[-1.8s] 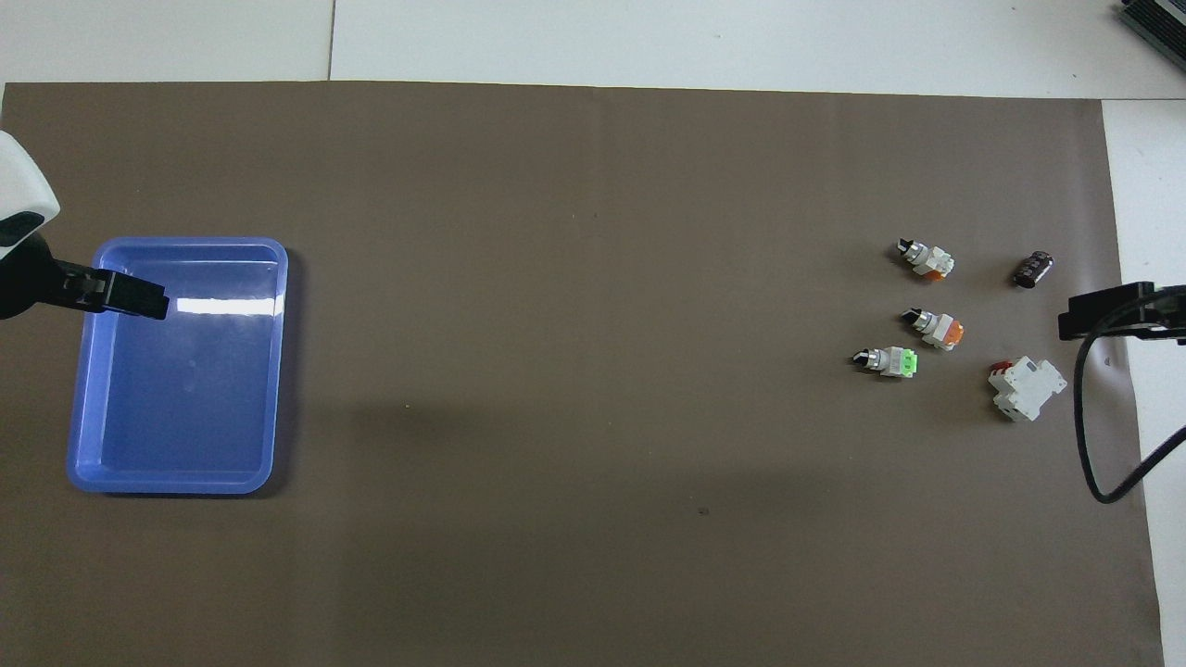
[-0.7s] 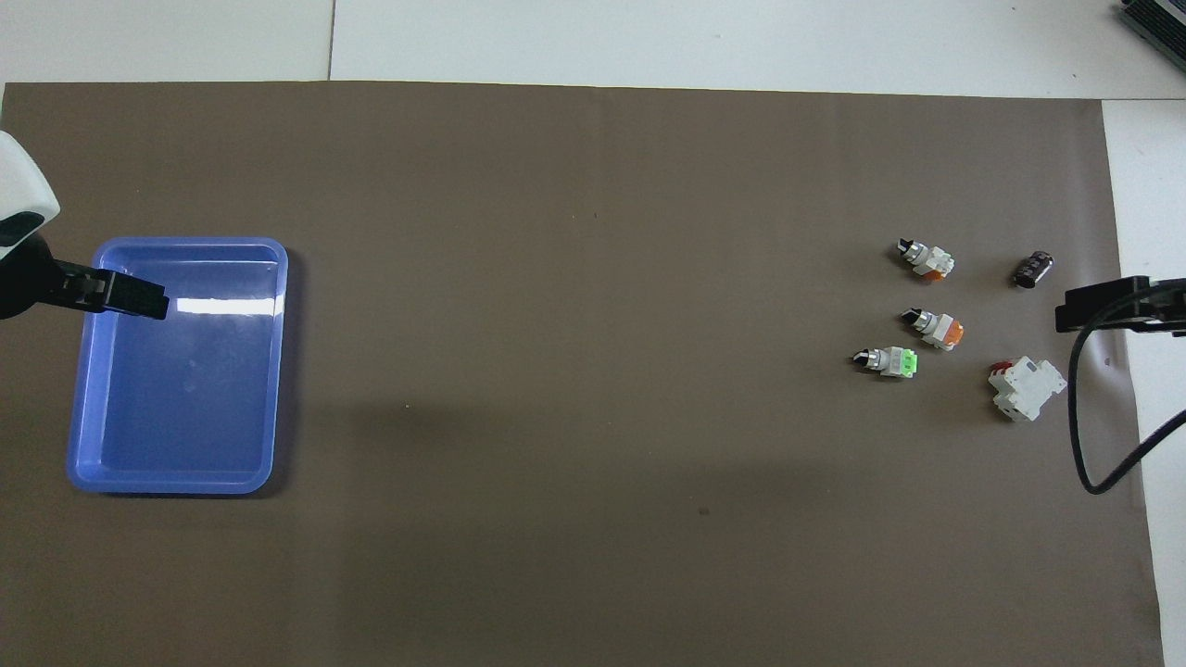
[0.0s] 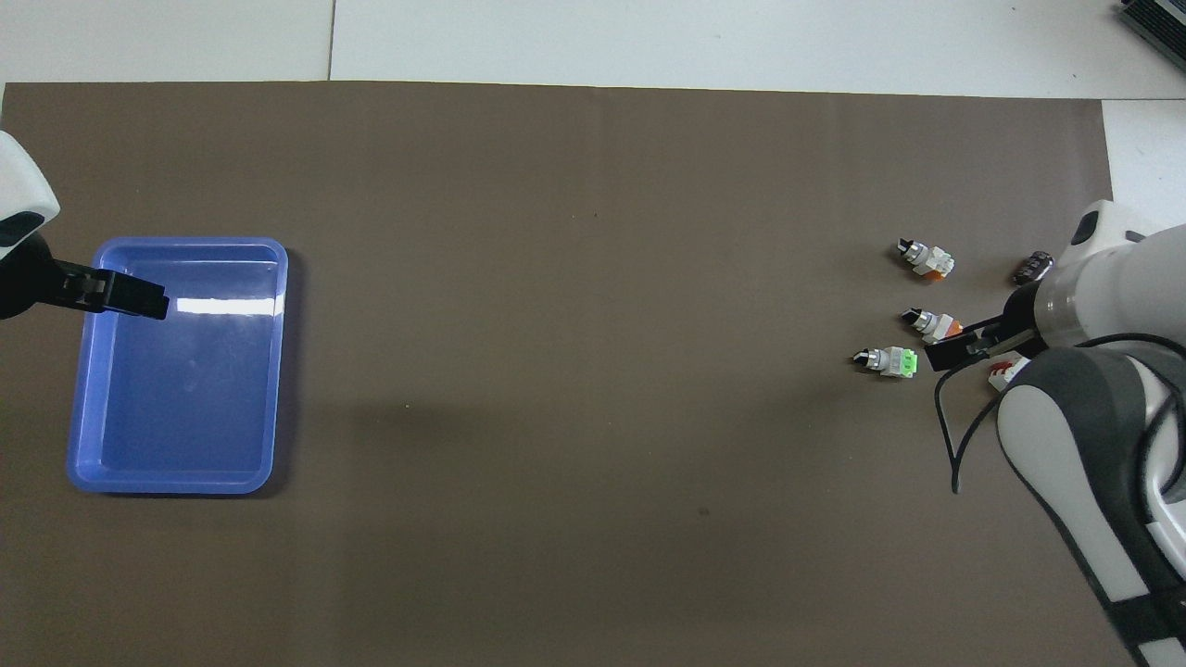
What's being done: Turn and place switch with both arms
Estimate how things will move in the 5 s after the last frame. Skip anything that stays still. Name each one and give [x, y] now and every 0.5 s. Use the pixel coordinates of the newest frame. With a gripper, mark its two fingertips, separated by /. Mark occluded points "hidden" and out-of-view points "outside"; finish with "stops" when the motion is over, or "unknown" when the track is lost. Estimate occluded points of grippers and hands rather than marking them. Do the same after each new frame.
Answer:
white rotary switch with green and orange block: [888, 361] [888, 361] [888, 361] [888, 361] [889, 358] [866, 361] [762, 302] [638, 295] [524, 299] [492, 312] [484, 315]
robot's left gripper: [157, 306]/[63, 293] [157, 306]/[63, 293] [157, 306]/[63, 293] [157, 306]/[63, 293] [157, 306]/[63, 293] [157, 306]/[63, 293] [157, 306]/[63, 293] [157, 306]/[63, 293] [158, 304]/[64, 291] [207, 314]/[135, 312] [318, 276]/[262, 325]
robot's right gripper: [1005, 322]/[933, 350] [924, 314]/[892, 370] [918, 331]/[899, 388] [909, 336]/[893, 385] [902, 347]/[892, 379] [882, 354]/[877, 381] [774, 291]/[769, 322] [631, 279]/[622, 311] [534, 288]/[523, 322] [507, 298]/[497, 333] [502, 302]/[491, 336]

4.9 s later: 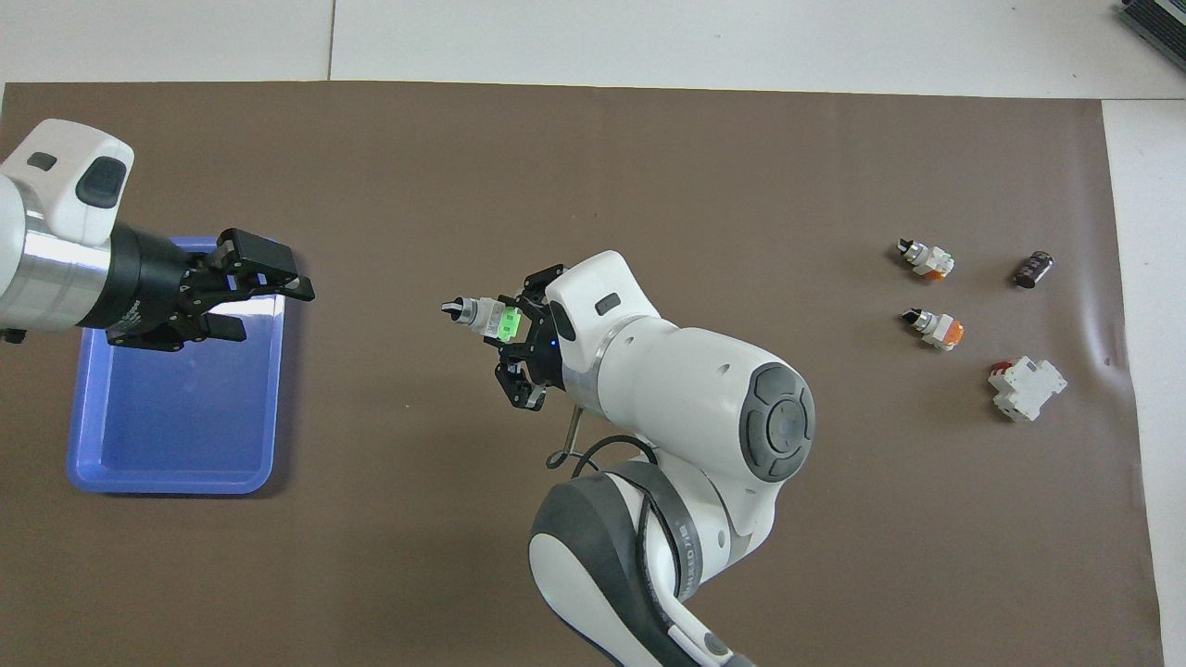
robot's left gripper: [303, 288]/[240, 326] [366, 248]/[326, 312] [421, 246]/[398, 293] [431, 258]/[416, 296] [450, 270]/[438, 306] [450, 280]/[442, 306] [450, 288]/[443, 308] [450, 294]/[448, 303] [454, 289]/[450, 297] stops

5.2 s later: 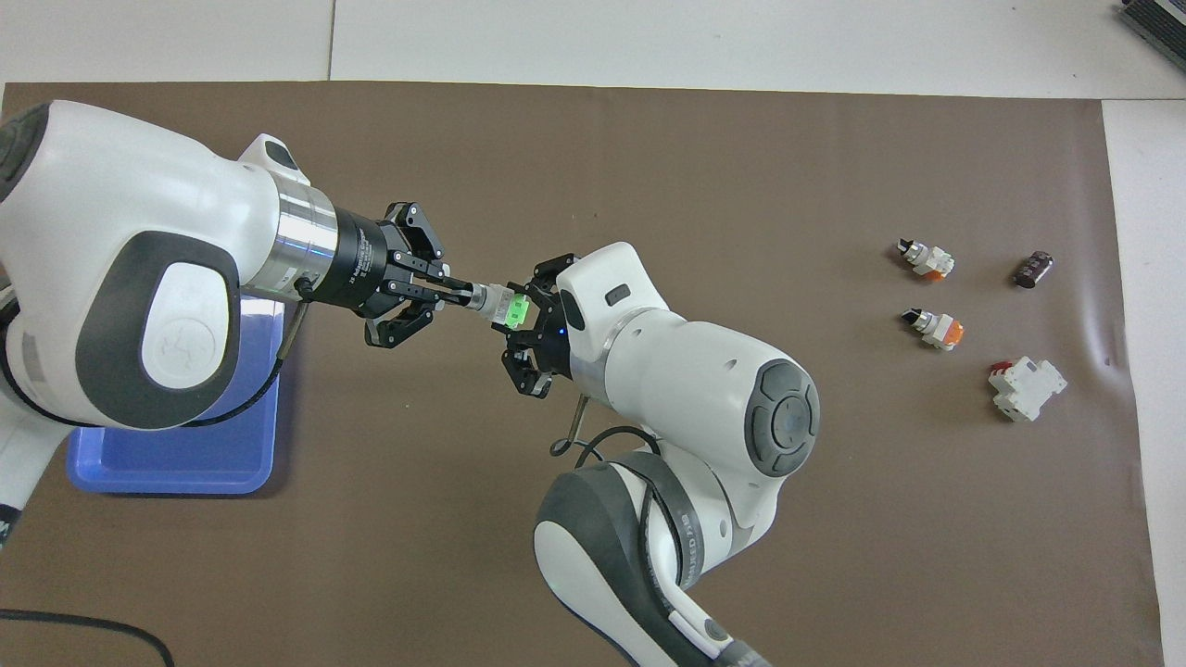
white rotary switch with green and orange block: [495, 302] [493, 304] [487, 309] [484, 313] [481, 313] [455, 304] [348, 276] [193, 281] [131, 324] [100, 359] [111, 375]
robot's left gripper: [457, 286]/[455, 295] [454, 291]/[455, 299] [448, 299]/[451, 305] [443, 304]/[448, 310] [441, 305]/[446, 310] [424, 304]/[429, 308] [312, 273]/[318, 278] [136, 278]/[139, 285] [88, 319]/[88, 326] [57, 350]/[55, 357] [78, 362]/[73, 368]
robot's right gripper: [511, 289]/[498, 323] [510, 290]/[498, 324] [505, 294]/[493, 328] [500, 298]/[489, 332] [498, 299]/[486, 333] [518, 266]/[486, 342] [641, 195]/[596, 262] [869, 123]/[805, 174] [1028, 141]/[952, 189] [1141, 246]/[1046, 261] outside/[1123, 305]

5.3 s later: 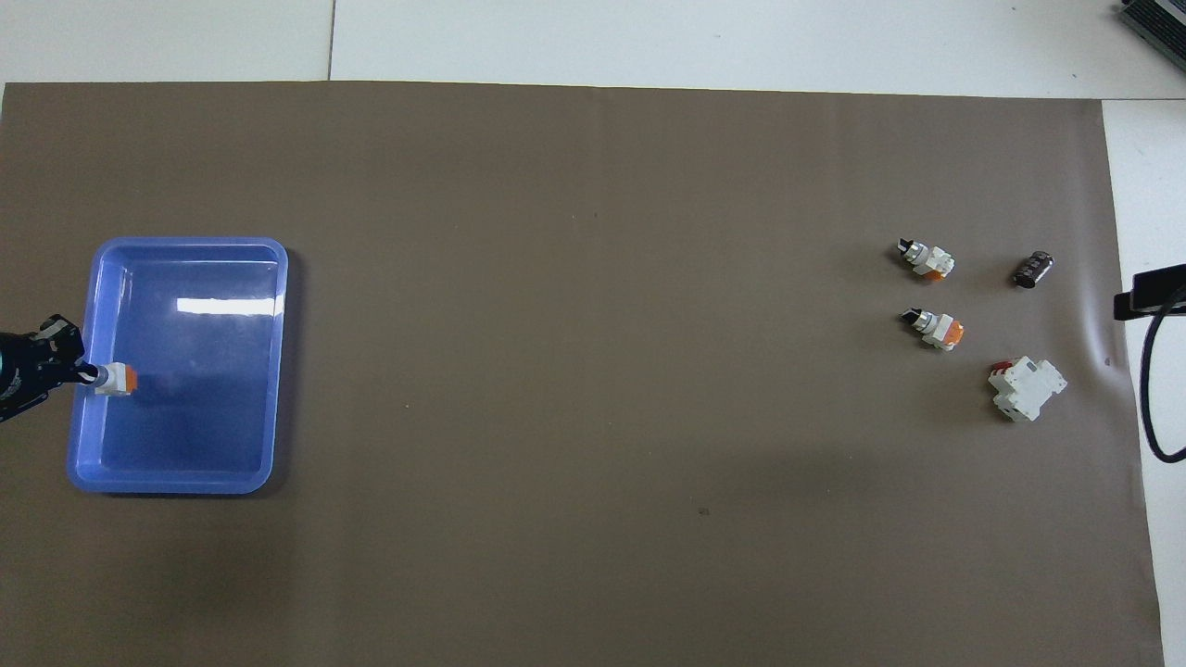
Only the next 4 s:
robot's left gripper: [77, 366]/[72, 372] [71, 370]/[61, 379] [64, 339]/[20, 378] [79, 280]/[25, 316] [183, 271]/[116, 291] [169, 281]/[101, 292] [129, 286]/[52, 296] [143, 272]/[36, 280] [136, 264]/[26, 268]
robot's right gripper: outside/[1122, 307] outside/[1119, 312] outside/[1095, 310] outside/[1101, 305] outside/[1101, 303] outside/[1097, 303] outside/[1093, 303] outside/[1093, 303] [1158, 315]/[1054, 300]

